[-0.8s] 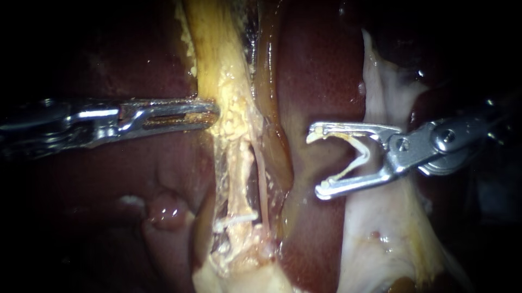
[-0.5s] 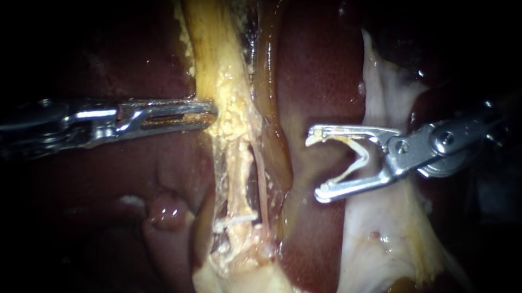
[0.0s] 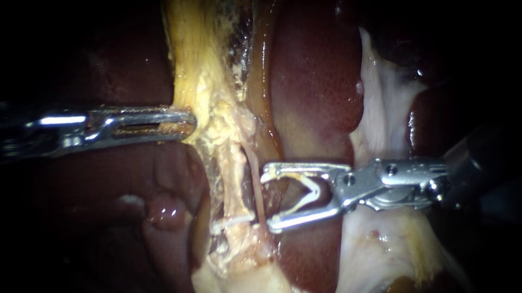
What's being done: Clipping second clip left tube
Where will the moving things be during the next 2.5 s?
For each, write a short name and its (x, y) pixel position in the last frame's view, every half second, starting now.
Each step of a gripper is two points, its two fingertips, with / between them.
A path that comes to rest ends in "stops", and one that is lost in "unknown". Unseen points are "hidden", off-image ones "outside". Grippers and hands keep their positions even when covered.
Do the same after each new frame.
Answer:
white surgical clip: (292, 195) (273, 201) (253, 207) (237, 215) (229, 223) (224, 222)
yellow gallbladder with tubes: (219, 120) (215, 121) (210, 122) stops
left gripper: (194, 118)/(191, 133) (189, 122)/(185, 138) (183, 126)/(180, 143) (180, 127)/(176, 146) stops
right gripper: (263, 169)/(270, 227) (250, 176)/(250, 231) (236, 184)/(230, 234) (224, 194)/(215, 243) (215, 203)/(205, 252) (212, 205)/(199, 249)

